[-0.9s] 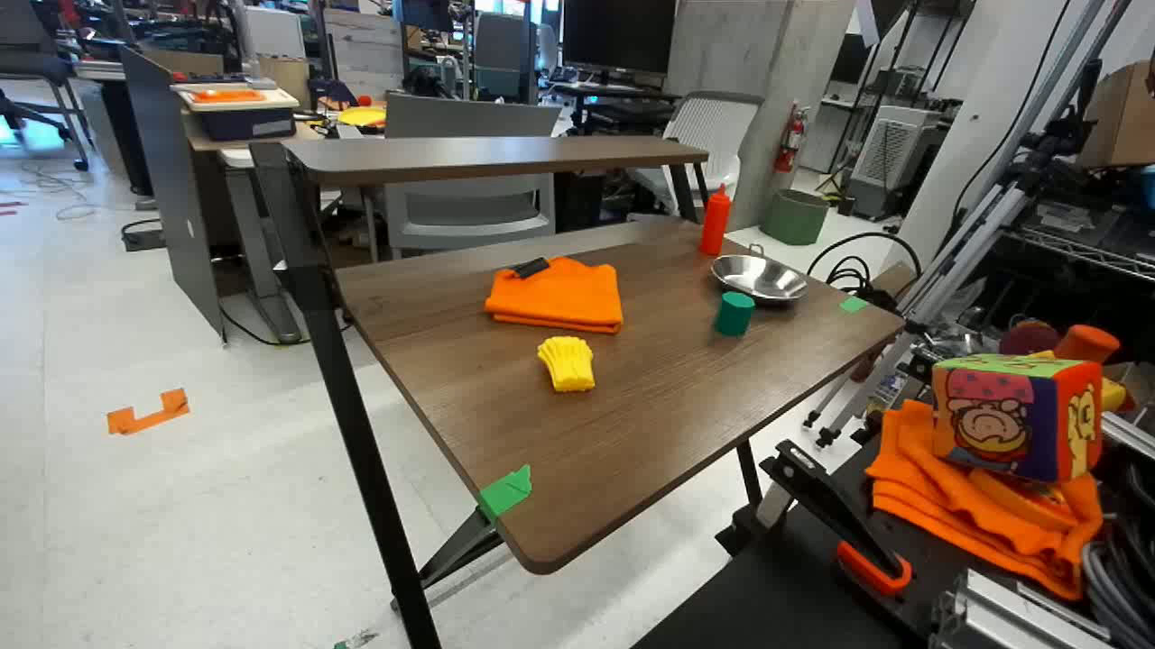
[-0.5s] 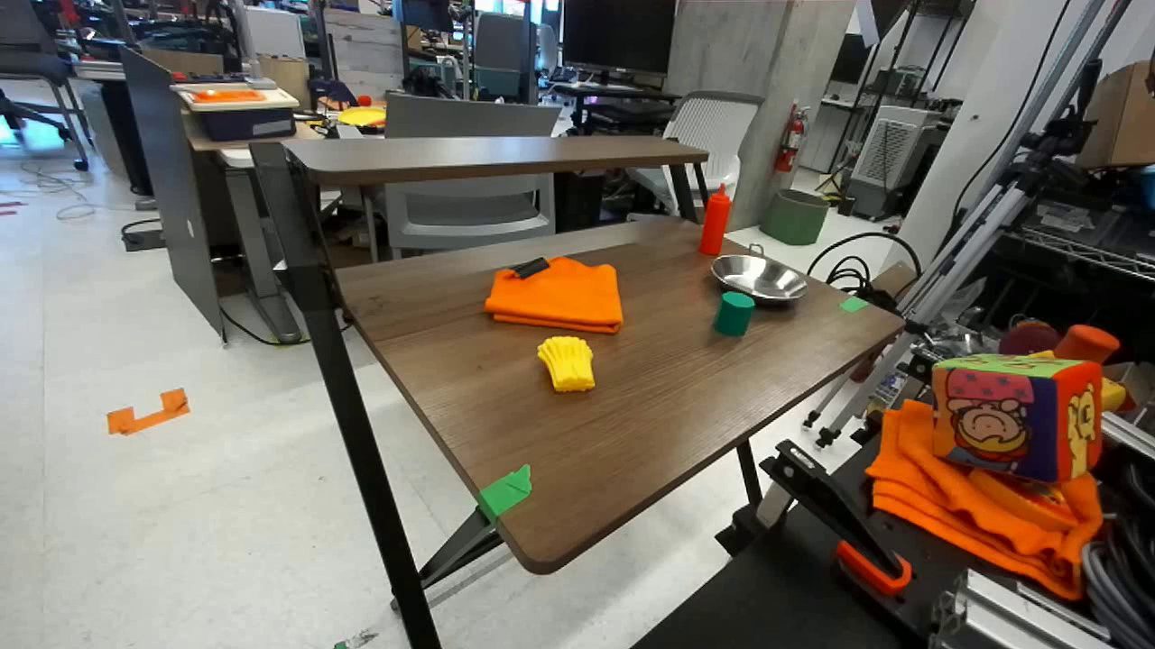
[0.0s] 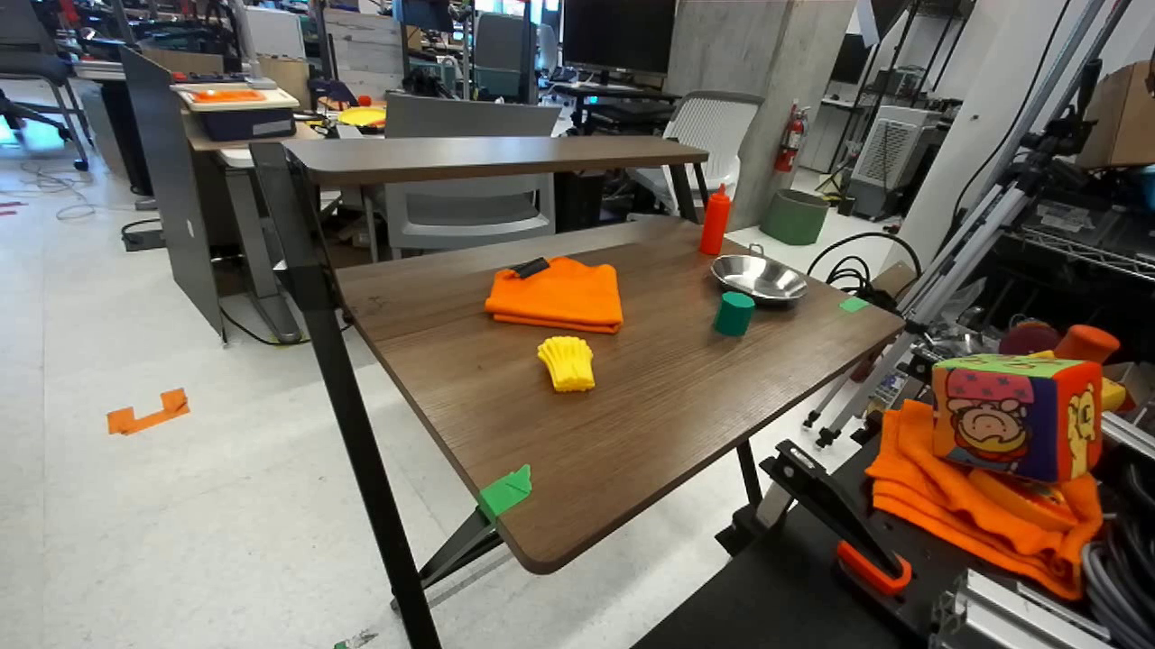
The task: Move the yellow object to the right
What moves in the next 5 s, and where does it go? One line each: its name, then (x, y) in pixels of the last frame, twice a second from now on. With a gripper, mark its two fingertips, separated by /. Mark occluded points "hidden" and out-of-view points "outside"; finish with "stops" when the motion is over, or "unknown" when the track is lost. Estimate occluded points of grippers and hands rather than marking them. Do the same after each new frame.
yellow toy fries: (567, 364) (567, 364) (567, 364) (567, 364) (567, 364) (567, 364) (567, 364) (567, 364) (567, 351) (601, 318) (649, 308)
gripper: outside outside outside (851, 100)/(742, 79) (718, 200)/(613, 204) (647, 273)/(550, 289) (621, 317)/(530, 336) (625, 355)/(539, 382) (600, 365)/(559, 379) (589, 318)/(566, 324) (749, 339)/(726, 352)

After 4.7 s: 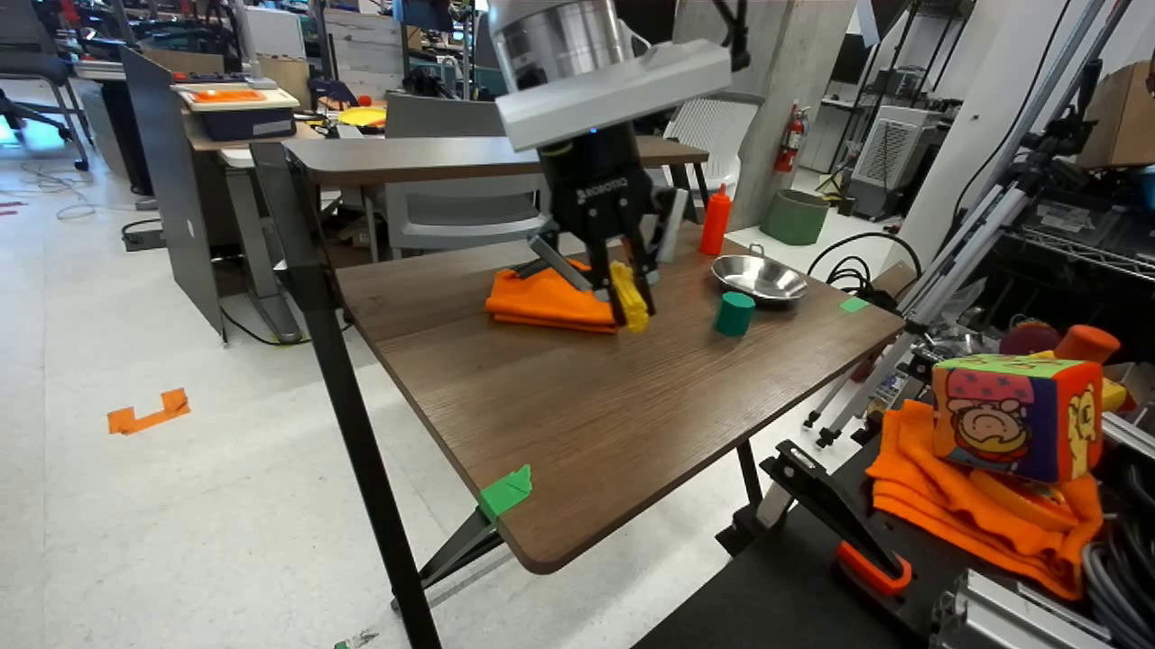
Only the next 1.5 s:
yellow toy fries: (628, 297) (667, 317) (707, 337) (738, 353)
gripper: (651, 312)/(628, 321) (782, 353)/(759, 366) (786, 371)/(765, 382) (764, 359)/(737, 375)

